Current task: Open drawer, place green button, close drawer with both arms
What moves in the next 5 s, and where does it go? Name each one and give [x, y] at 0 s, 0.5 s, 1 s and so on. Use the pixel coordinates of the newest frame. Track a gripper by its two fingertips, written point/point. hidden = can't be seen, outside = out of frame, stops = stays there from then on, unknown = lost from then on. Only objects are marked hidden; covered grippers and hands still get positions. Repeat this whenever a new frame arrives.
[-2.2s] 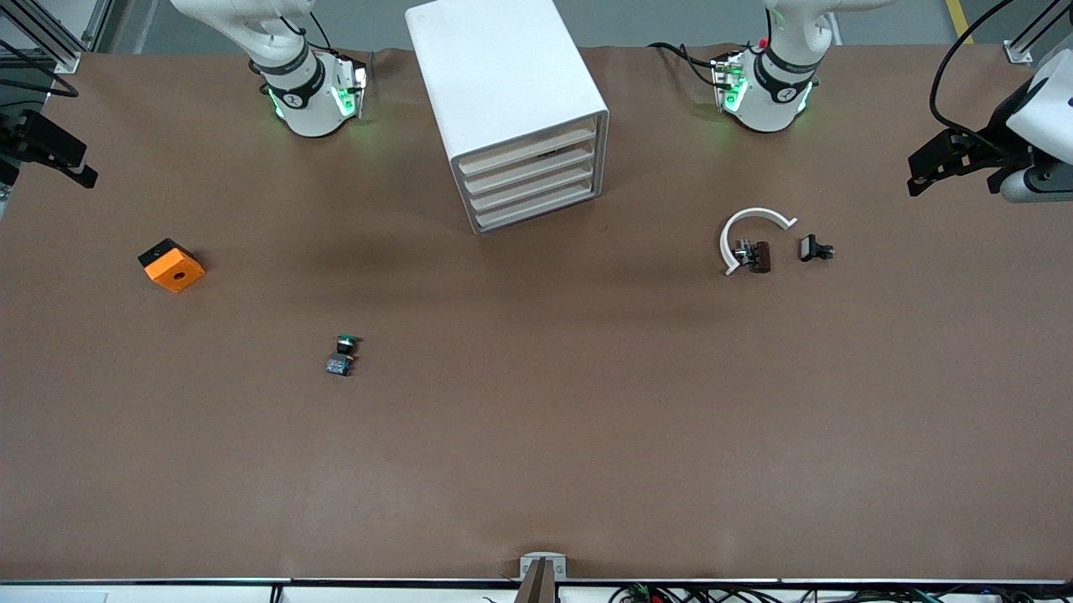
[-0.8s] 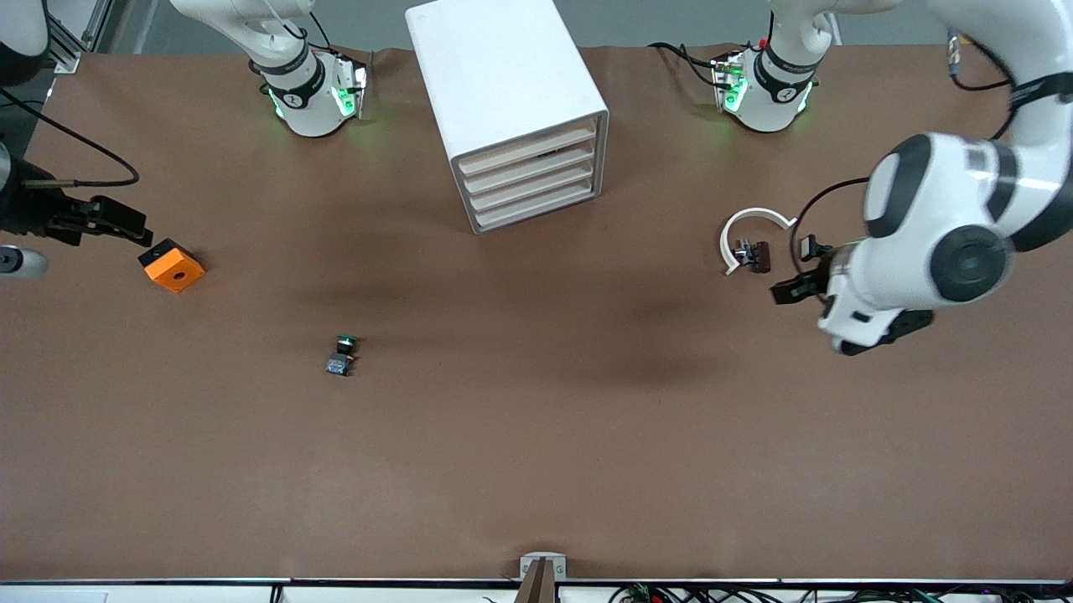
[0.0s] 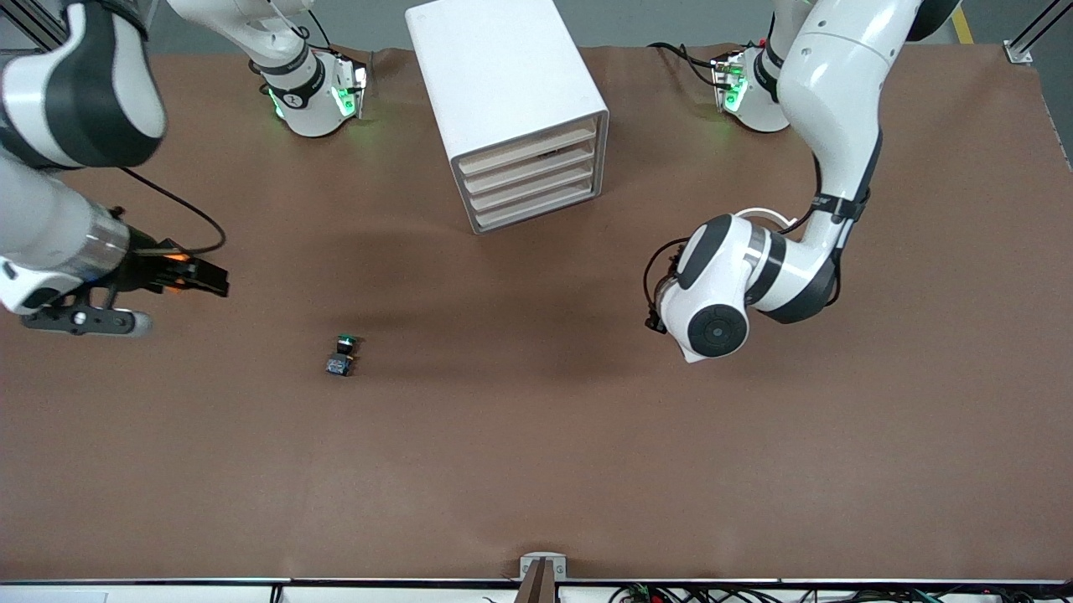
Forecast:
green button: [342, 355] [342, 355] [342, 355] [342, 355] [342, 355] [342, 355] [344, 351] [357, 334] [399, 304] [457, 278] [488, 261]
white drawer: [520, 157] [520, 157] [520, 157] [520, 157] [520, 157] [520, 157] [520, 157] [524, 166] [535, 191] [543, 210] [545, 215]
robot's left gripper: [652, 304]/[670, 261] [593, 278]/[600, 236] [562, 252]/[563, 214] [550, 226]/[546, 198] [541, 209]/[536, 187] [537, 194]/[535, 180] [535, 187]/[535, 182] [542, 201]/[541, 196] [555, 234]/[554, 229] [562, 260]/[562, 253] [574, 303]/[575, 265]
robot's right gripper: [167, 288]/[227, 291] [258, 315]/[311, 320] [296, 333]/[343, 340] [305, 346]/[349, 354] [315, 354]/[356, 364] [325, 360]/[355, 367] [332, 363]/[350, 368] [347, 338]/[365, 347] [384, 310]/[402, 321] [446, 277]/[463, 290] [467, 262]/[483, 276]

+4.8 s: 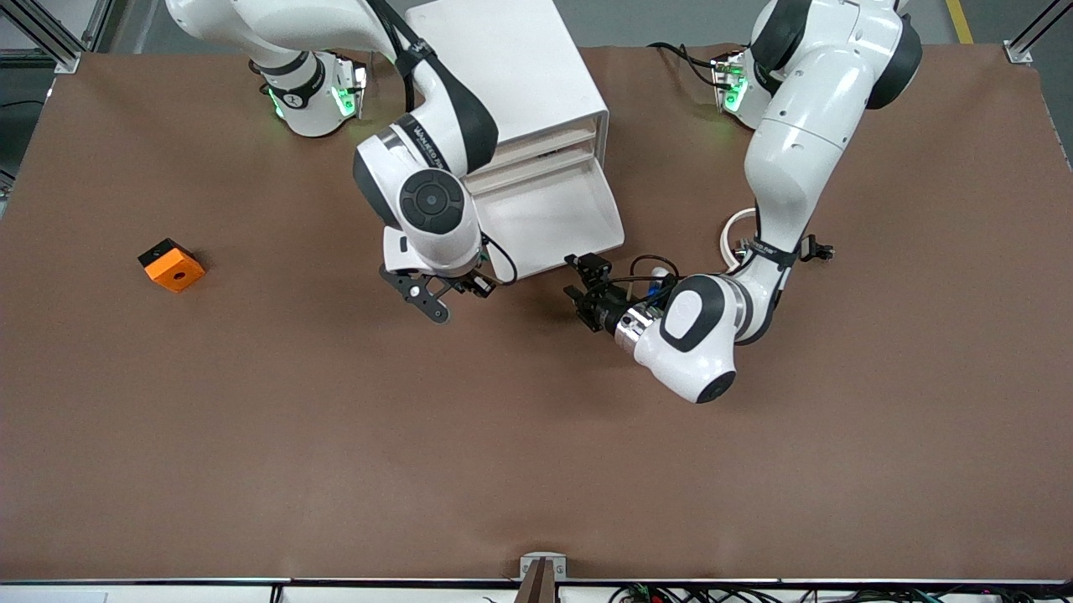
green button: [471, 271] [518, 243] [555, 215] [562, 217] [564, 221] [566, 225] [571, 225] [577, 224] stops
robot's left gripper: [566, 284]/[567, 258] [617, 334]/[623, 289] [682, 357]/[704, 313] [710, 341]/[756, 315] [745, 331]/[801, 315] [780, 333]/[842, 329] [726, 328]/[781, 330] [678, 321]/[729, 325] [621, 312]/[669, 313] [584, 312]/[627, 303] [569, 301]/[609, 287]
robot's right gripper: [454, 272]/[470, 285] [501, 235]/[515, 251] [543, 208]/[553, 226] [553, 211]/[560, 229] [560, 216]/[566, 234] [558, 219]/[563, 236] [562, 216]/[568, 233] [567, 214]/[573, 234] [546, 204]/[577, 236] [519, 220]/[561, 242] [436, 233]/[490, 244]

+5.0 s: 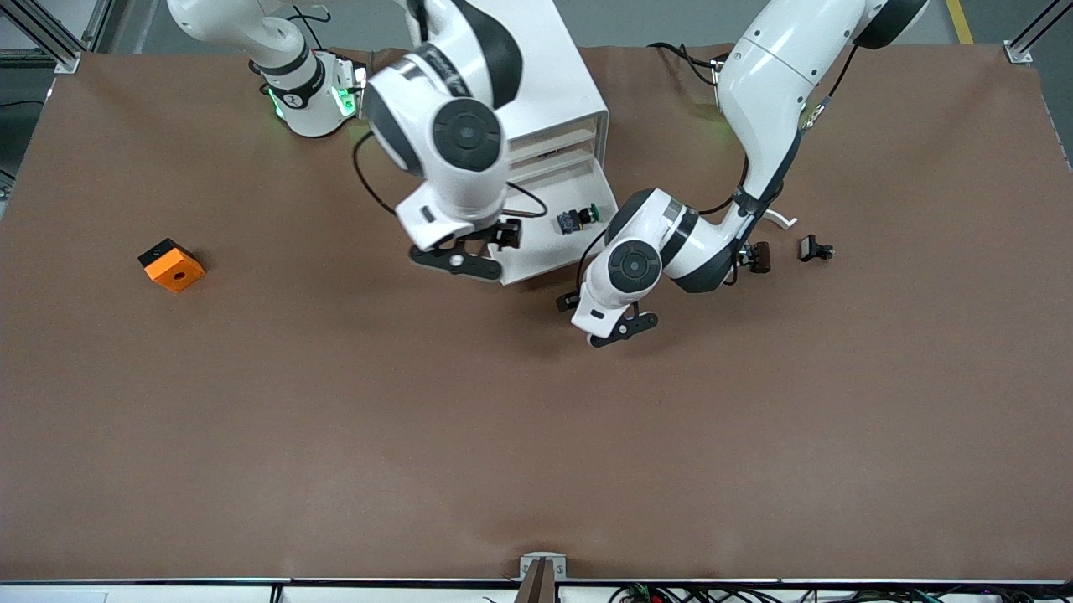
white drawer: [545, 216] [540, 206] [525, 171] [523, 165] [521, 160] stops
robot's left gripper: [570, 303]/[610, 288] [539, 272]/[578, 257] [529, 229]/[569, 215] [512, 204]/[552, 191] [516, 212]/[556, 197] [597, 301]/[639, 277] [689, 340]/[738, 317] [812, 329]/[871, 314] [878, 260]/[948, 255] [888, 173]/[959, 168] [890, 171]/[960, 167]
robot's right gripper: [445, 233]/[498, 245] [333, 246]/[394, 251] [192, 279]/[255, 277] [85, 278]/[151, 276] [66, 278]/[134, 276] [34, 281]/[106, 281] [6, 257]/[83, 257] [4, 236]/[82, 236] [11, 213]/[85, 212] [14, 205]/[87, 205] outside/[74, 192]

